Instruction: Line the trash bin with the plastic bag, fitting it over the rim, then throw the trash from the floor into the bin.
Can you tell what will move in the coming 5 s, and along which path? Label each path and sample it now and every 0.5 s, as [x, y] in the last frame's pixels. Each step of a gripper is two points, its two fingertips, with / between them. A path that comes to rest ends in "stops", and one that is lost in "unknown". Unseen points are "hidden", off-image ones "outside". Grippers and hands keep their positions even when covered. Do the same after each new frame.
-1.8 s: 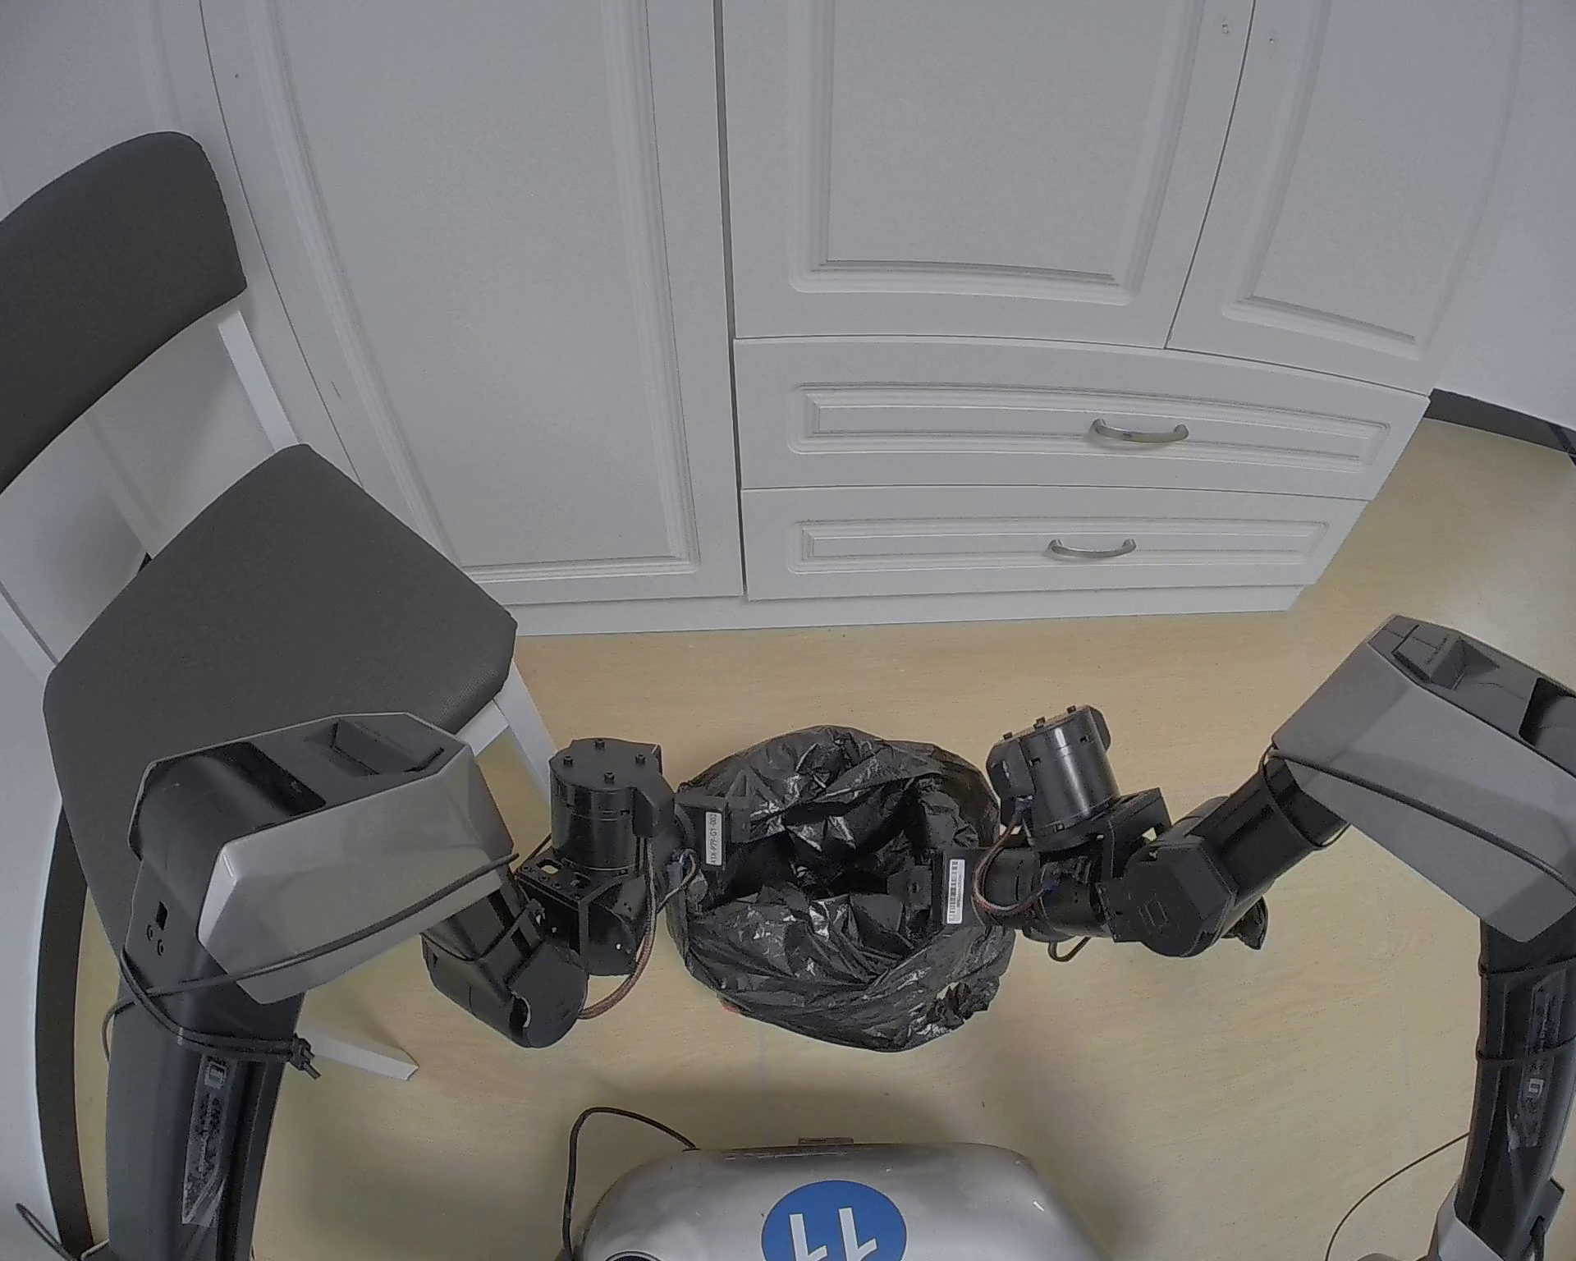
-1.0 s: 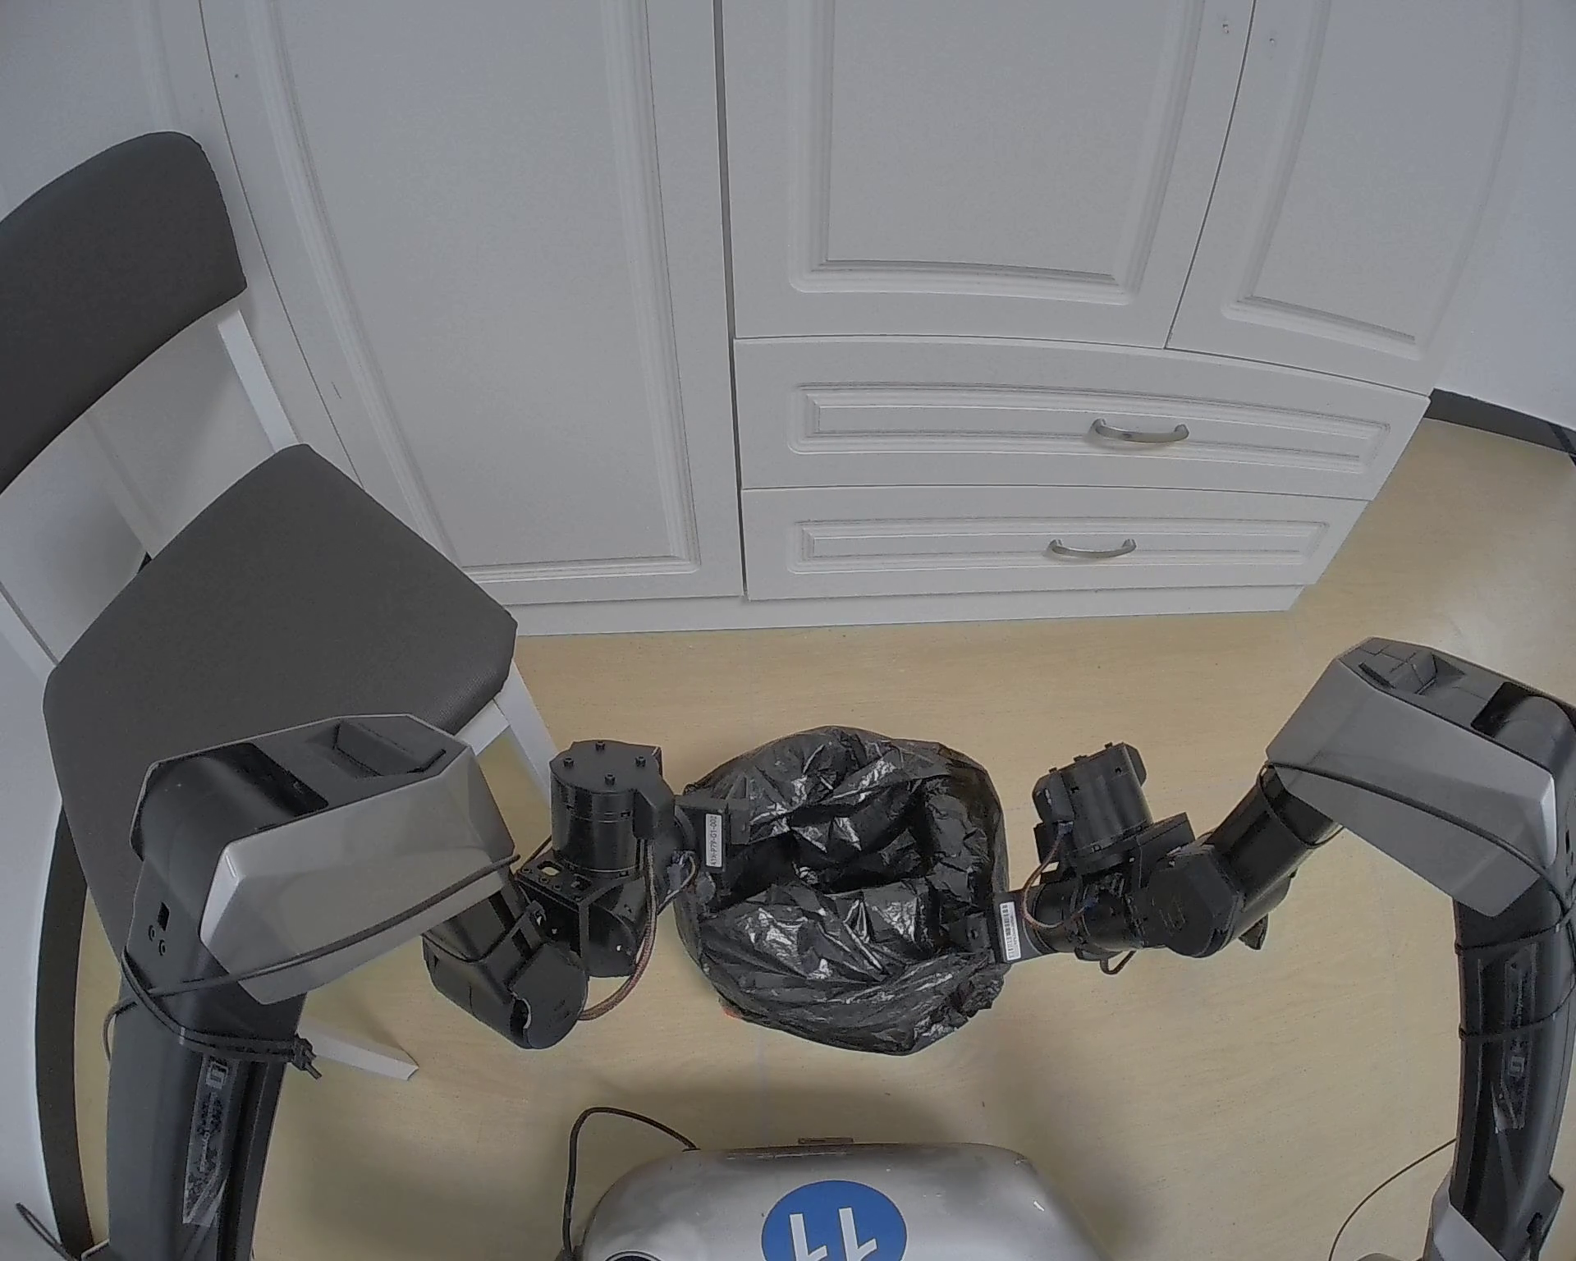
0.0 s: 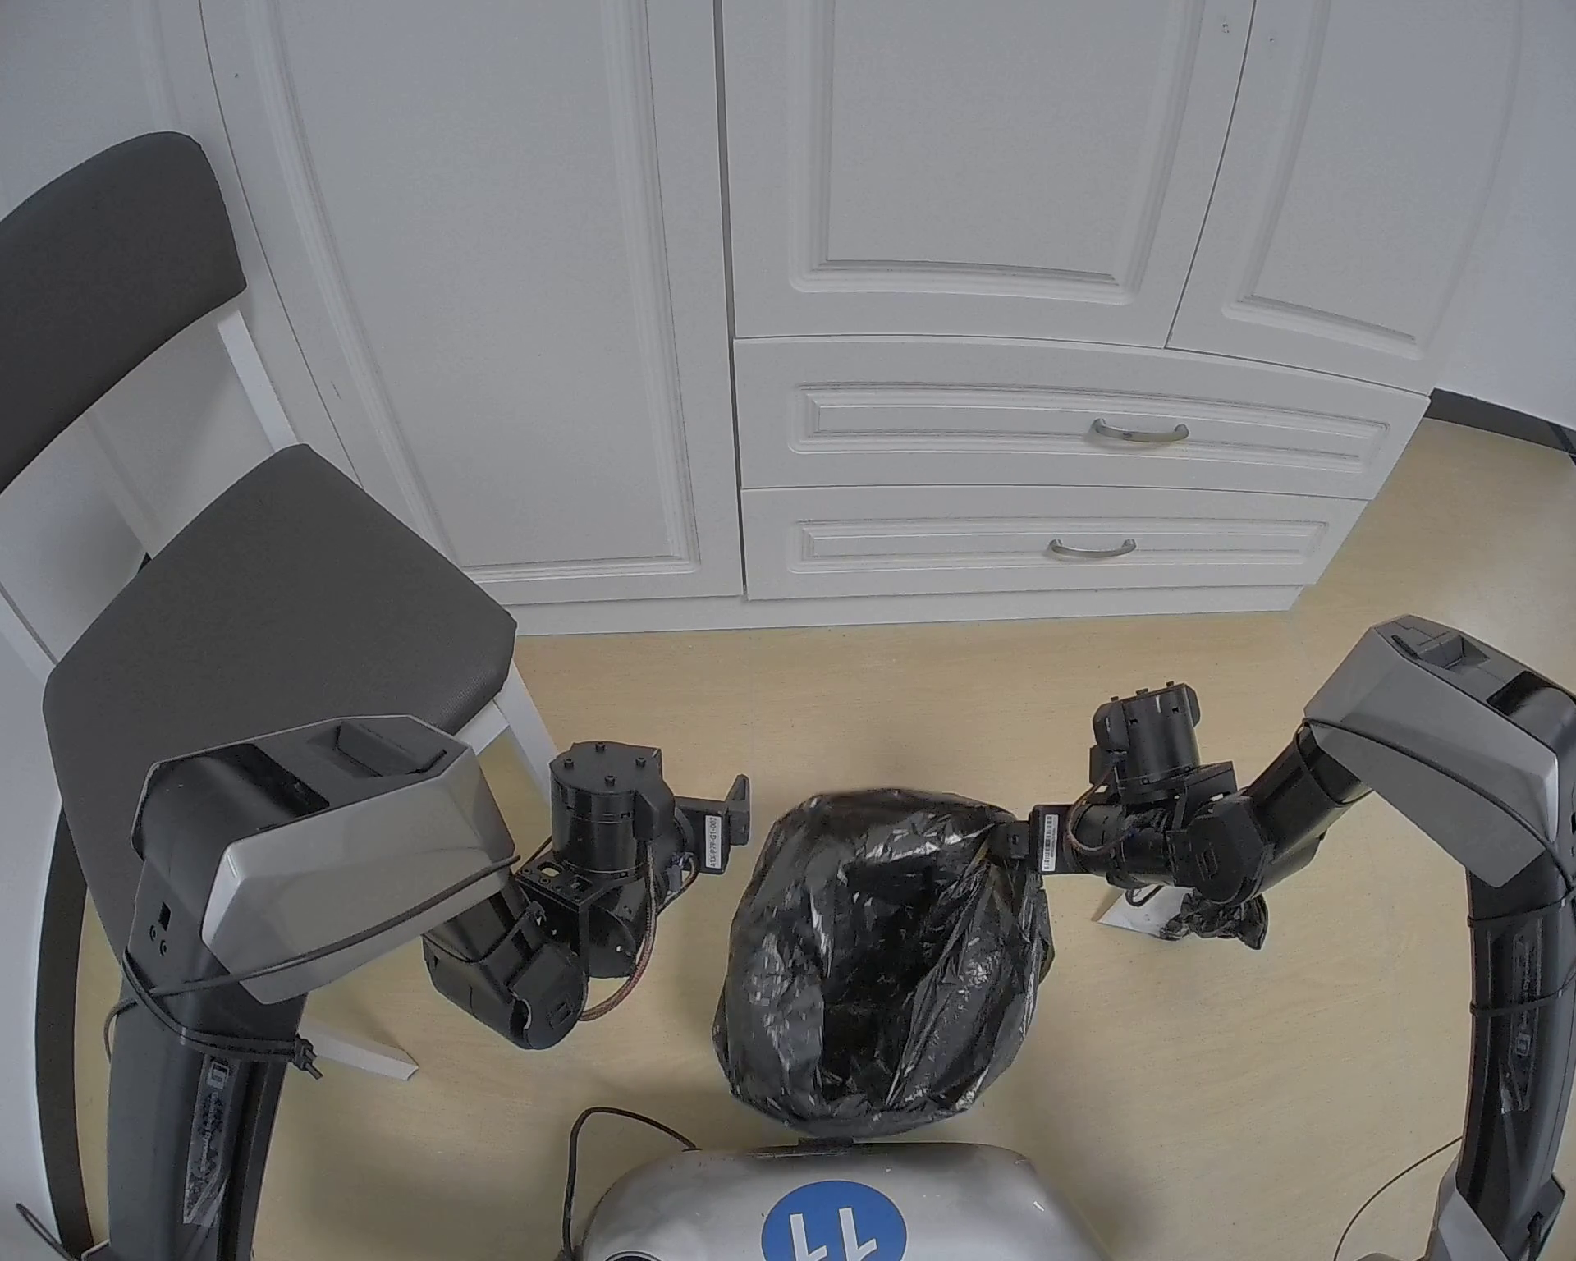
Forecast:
black plastic bag: [884, 961] [882, 963] [882, 965] [886, 970] [890, 974] [899, 980] [911, 987] stops
round trash bin: [882, 961] [882, 965] [882, 965] [886, 970] [890, 974] [899, 980] [911, 987] stops
robot's left gripper: [620, 774]/[739, 787] [621, 775]/[740, 788] [621, 776]/[739, 789] [621, 777]/[740, 791] [622, 779]/[740, 793] [616, 779]/[733, 794] [600, 793]/[718, 815] [600, 793]/[718, 817] [602, 798]/[721, 822] [581, 807]/[702, 832] [533, 827]/[659, 852]
robot's right gripper: [999, 834]/[1096, 832] [1001, 840]/[1101, 829] [1020, 850]/[1116, 836] [1022, 873]/[1113, 863] [996, 863]/[1085, 861] [959, 764]/[1042, 801] [992, 862]/[1087, 851] [1008, 880]/[1099, 871] [1026, 845]/[1119, 835] [976, 930]/[1075, 880] [989, 981]/[1086, 918]

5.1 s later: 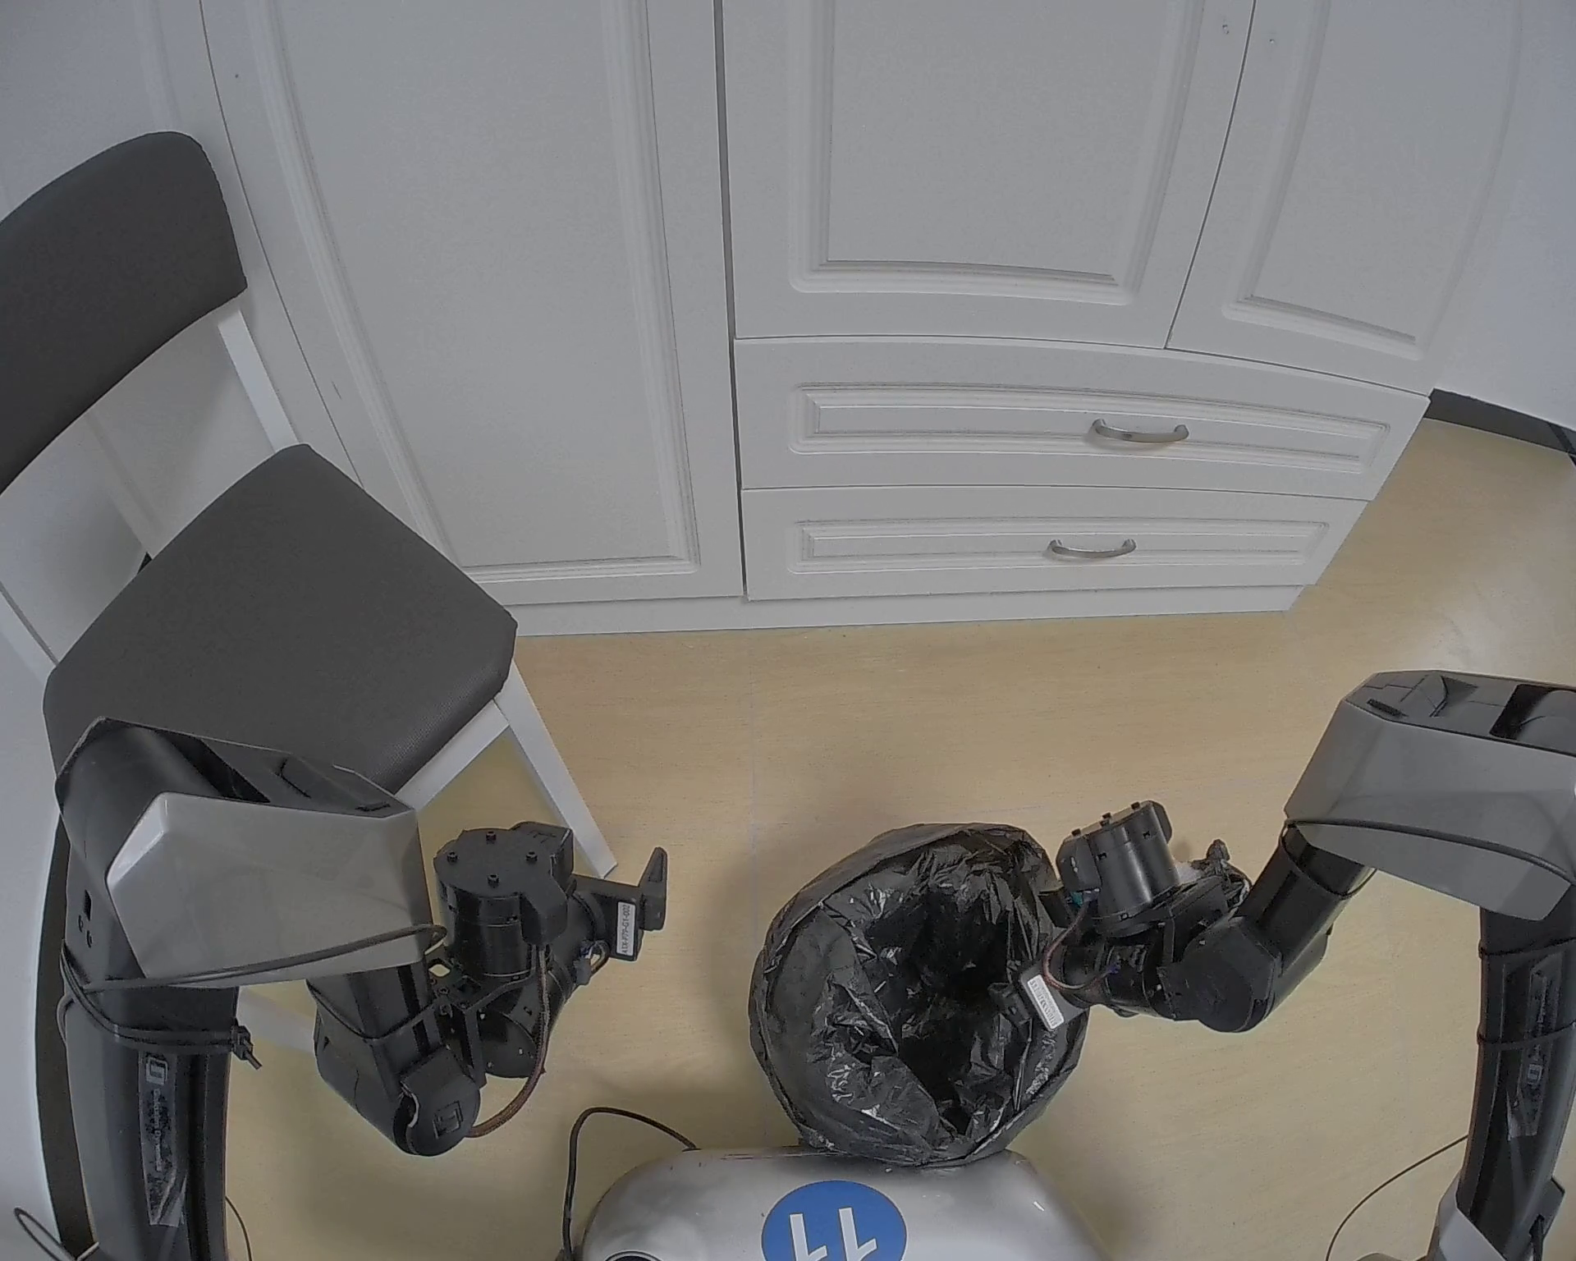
black plastic bag: [918, 995] [931, 989] [946, 981] [961, 973] [977, 965] [968, 946] stops
round trash bin: [916, 990] [928, 988] [943, 982] [959, 974] [974, 967] [965, 951] stops
robot's left gripper: [529, 836]/[656, 861] [525, 901]/[648, 922] [577, 958]/[690, 1007] [662, 982]/[760, 1046] [730, 935]/[826, 999] [720, 857]/[818, 910] [646, 827]/[746, 866] [669, 757]/[783, 811] [816, 790]/[932, 863] [814, 828]/[921, 899] [754, 824]/[866, 888]
robot's right gripper: [1000, 987]/[1094, 922] [1067, 966]/[1153, 896] [1022, 931]/[1115, 885] [1039, 930]/[1133, 876] [1104, 871]/[1195, 822] [1140, 872]/[1227, 820] [1095, 893]/[1183, 841] [1091, 941]/[1170, 862] [1142, 950]/[1213, 862] [1155, 939]/[1226, 852] [1172, 928]/[1242, 843]

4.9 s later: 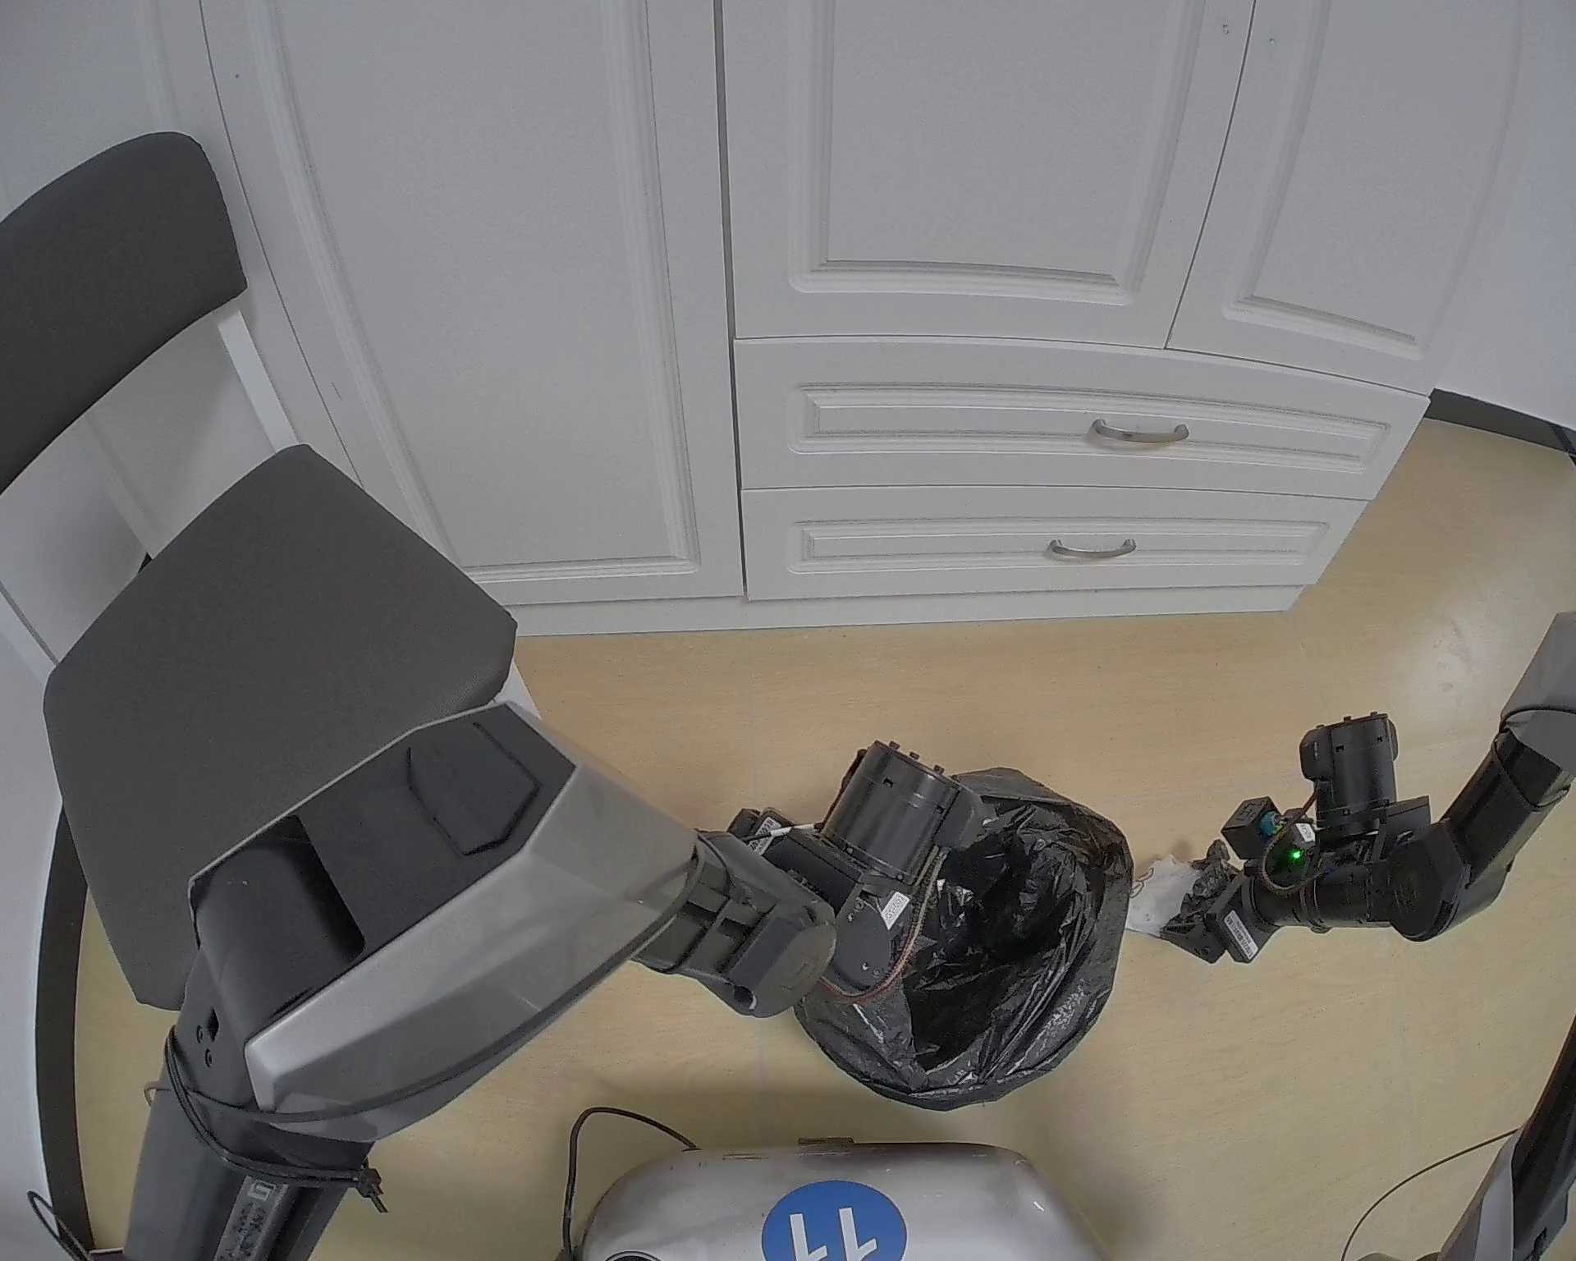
robot's left gripper: [758, 826]/[868, 892] [719, 838]/[833, 899] [683, 866]/[801, 911] [680, 879]/[797, 913] [682, 892]/[799, 922] [687, 904]/[809, 933] [683, 918]/[808, 946] [684, 937]/[813, 964] stops
robot's right gripper: [1171, 929]/[1241, 844] [1171, 932]/[1241, 847] [1161, 942]/[1230, 857] [1151, 954]/[1219, 869] [1081, 970]/[1156, 894] [1064, 951]/[1148, 880] [1120, 950]/[1196, 869] [1145, 954]/[1217, 873] [1132, 972]/[1203, 894] [1144, 949]/[1218, 867] [1143, 884]/[1226, 815]

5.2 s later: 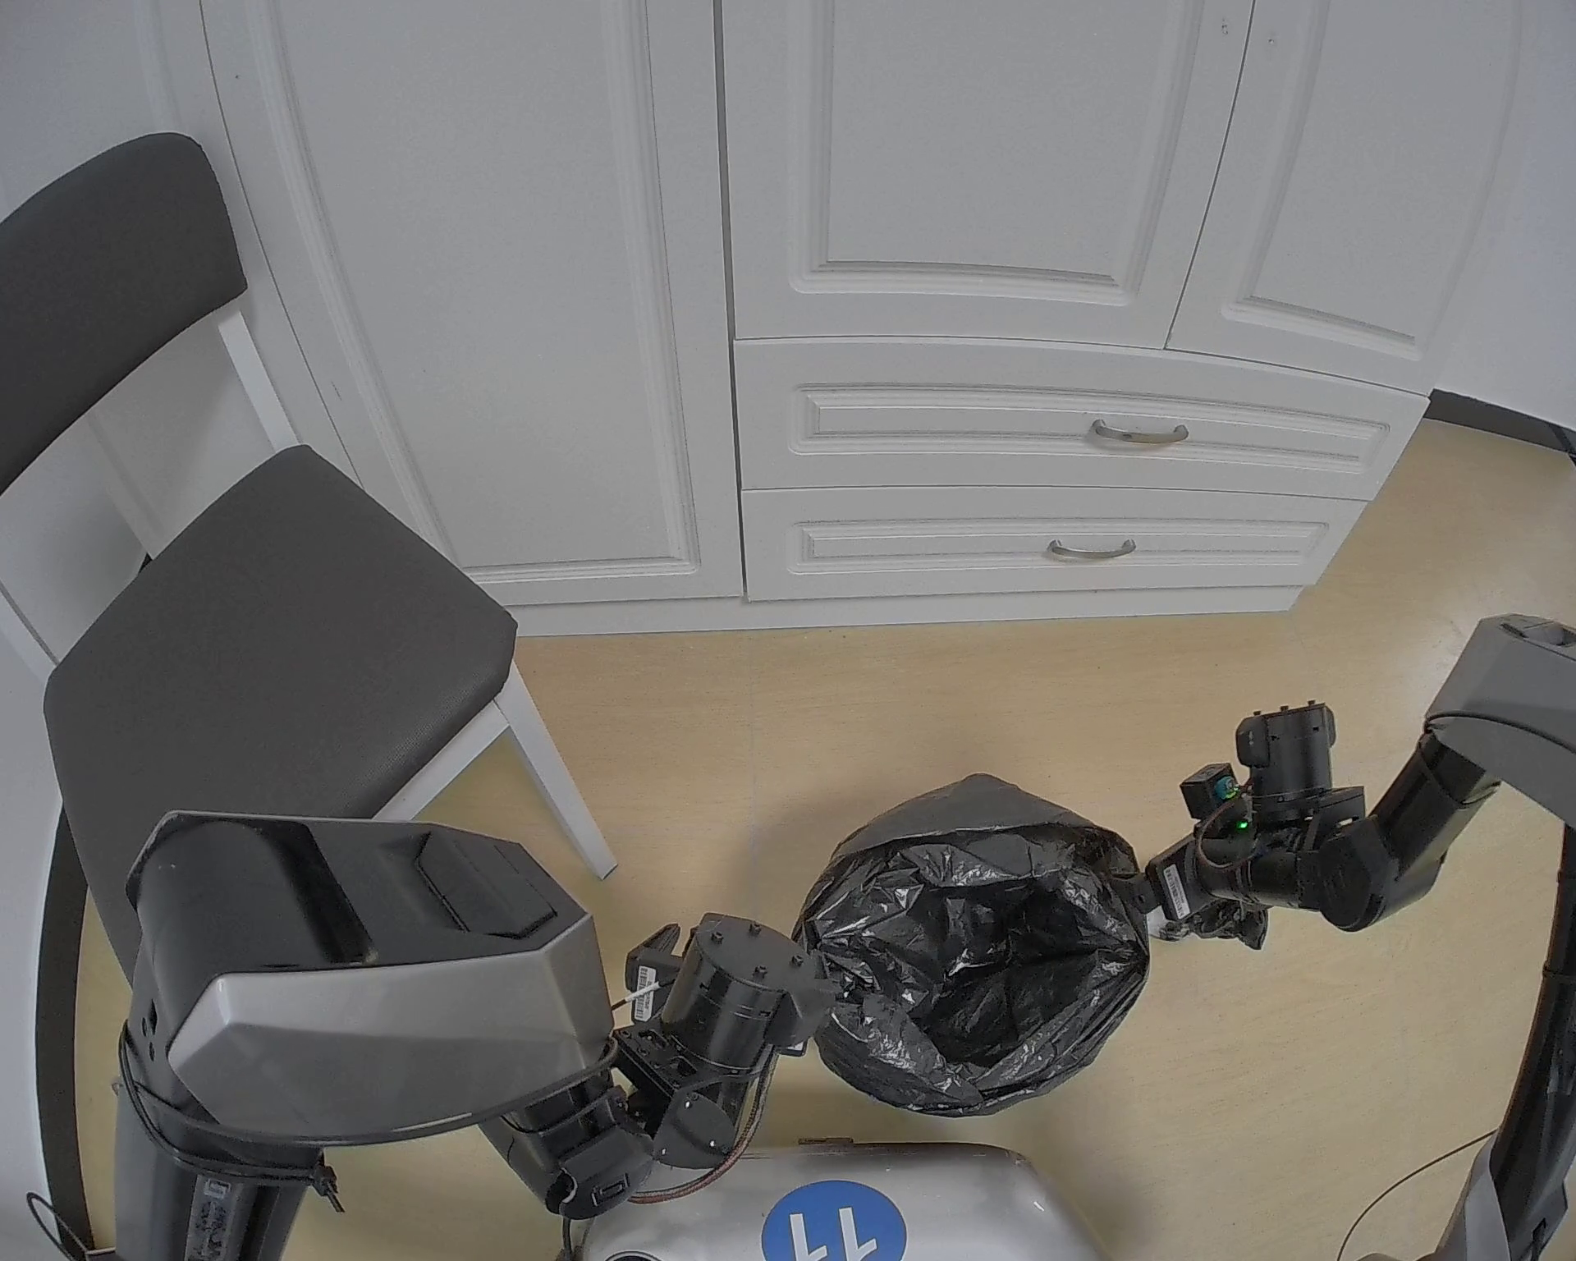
robot's left gripper: [676, 938]/[809, 963] [678, 936]/[811, 961] [678, 936]/[811, 960] [686, 930]/[820, 954] [684, 884]/[828, 914] [687, 821]/[854, 870] [693, 786]/[876, 843] [688, 774]/[874, 829] [689, 773]/[876, 829] [694, 785]/[877, 842] [700, 798]/[879, 856]
robot's right gripper: [1117, 879]/[1203, 822] [1093, 905]/[1175, 867] [1111, 869]/[1197, 829] [1160, 845]/[1247, 787] [1223, 812]/[1309, 747] [1237, 832]/[1312, 791] [1221, 806]/[1289, 813] [1206, 871]/[1275, 880] [1159, 858]/[1232, 878] [1165, 913]/[1242, 923] [1169, 923]/[1236, 931]

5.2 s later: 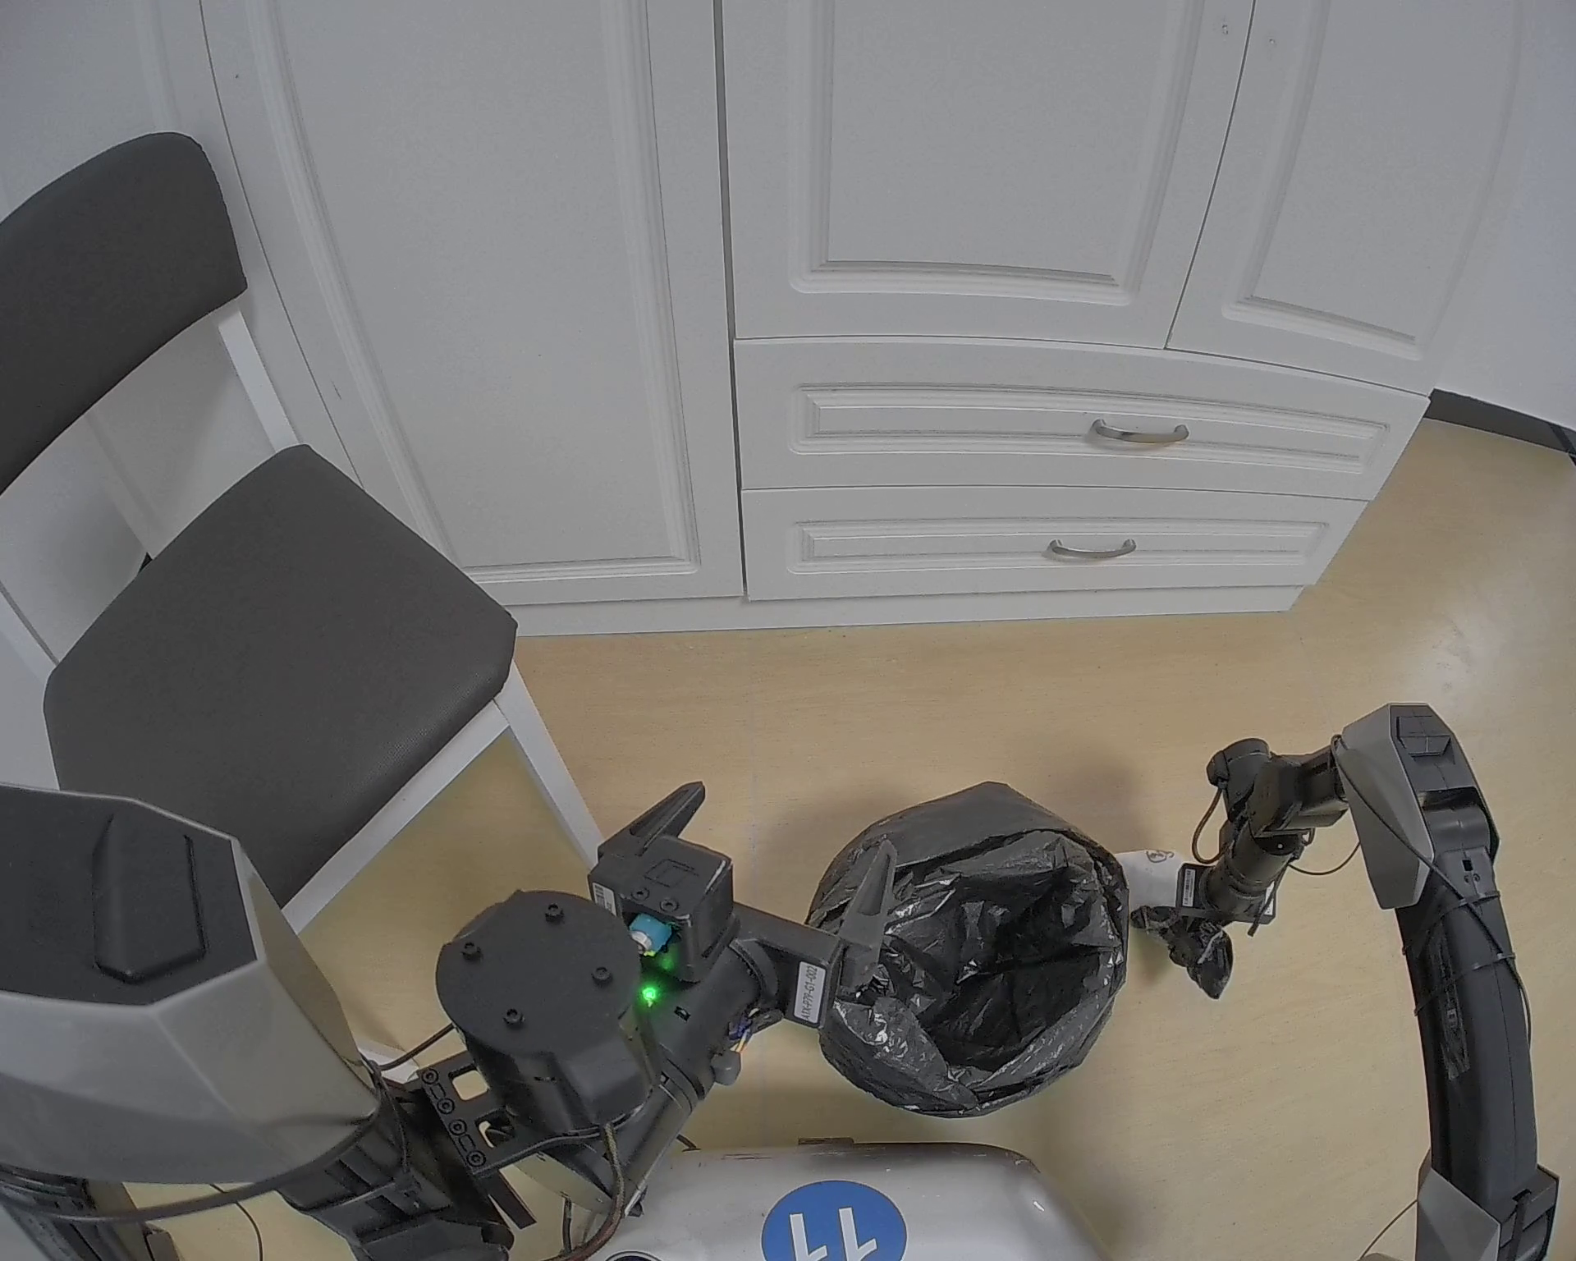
crumpled black and white trash: [1177, 914] [1188, 880] [1205, 789] [1201, 714] [1118, 822] [1053, 929] [1027, 970] [990, 926] [969, 879] [971, 893] [961, 960]
robot's left gripper: [701, 800]/[880, 858] [705, 797]/[884, 860] [657, 739]/[849, 806] [601, 664]/[811, 732] [550, 614]/[784, 693] [548, 616]/[783, 697] [567, 633]/[798, 716] [585, 644]/[813, 729] stops
robot's right gripper: [1196, 927]/[1210, 929] [1205, 908]/[1211, 909] [1241, 802]/[1248, 803] [1233, 719]/[1240, 724] [1128, 834]/[1137, 837] [1090, 966]/[1099, 965] [1056, 985]/[1065, 985] [1012, 943]/[1021, 945] [988, 888]/[996, 892] [1007, 898]/[1015, 901] [990, 978]/[999, 979]

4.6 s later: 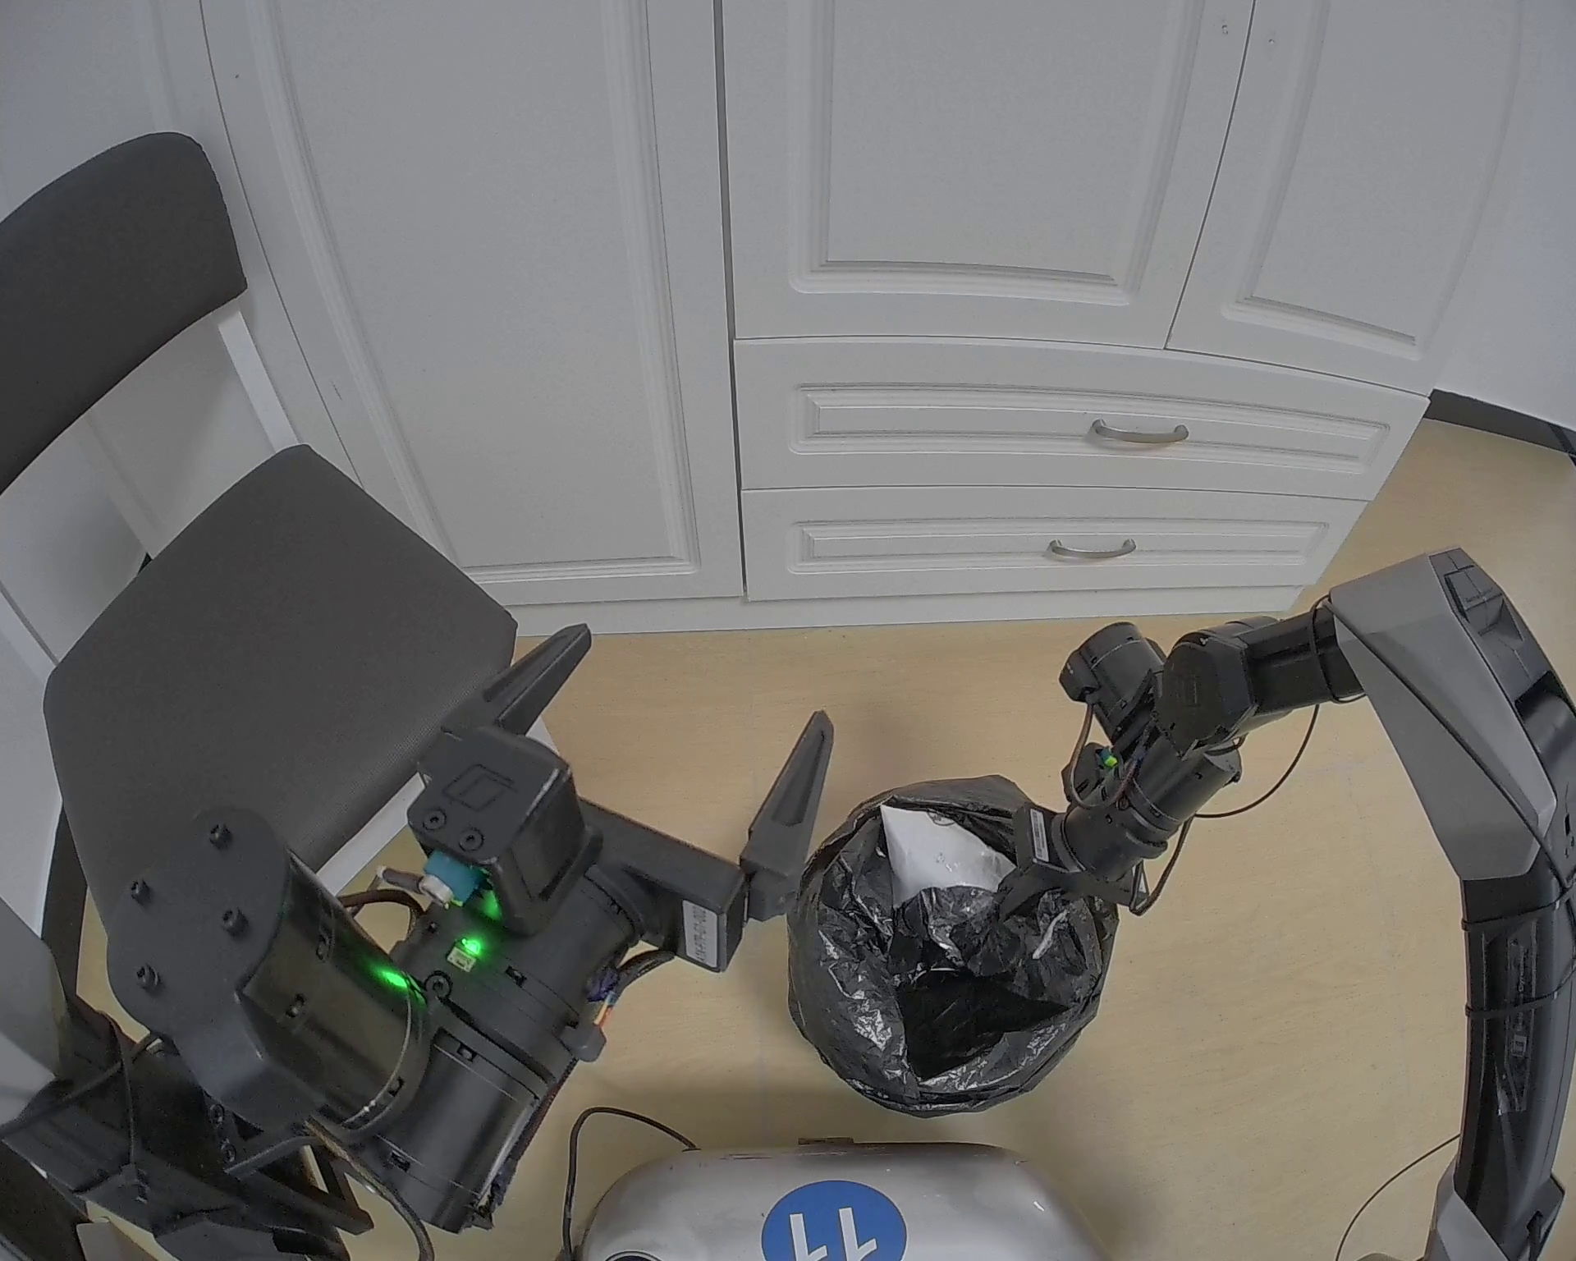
crumpled black and white trash: [973, 899] [958, 975] [975, 951] [955, 968] stops
robot's left gripper: [588, 647]/[816, 733] [588, 648]/[816, 735] [588, 651]/[815, 737] [588, 651]/[815, 738] [585, 650]/[811, 735] [563, 637]/[786, 717] [554, 634]/[775, 712] [551, 633]/[771, 709] [554, 638]/[772, 715] [523, 619]/[743, 689] [177, 458]/[356, 452]
robot's right gripper: [1006, 918]/[1014, 920] [992, 984]/[1001, 984] [1006, 963]/[1015, 963] [948, 956]/[1058, 961] [963, 936]/[1074, 934] [1017, 872]/[1122, 842] [1118, 888]/[1205, 851] [1098, 913]/[1183, 889] [1089, 928]/[1175, 921] [1135, 870]/[1221, 852] [1314, 652]/[1399, 665]

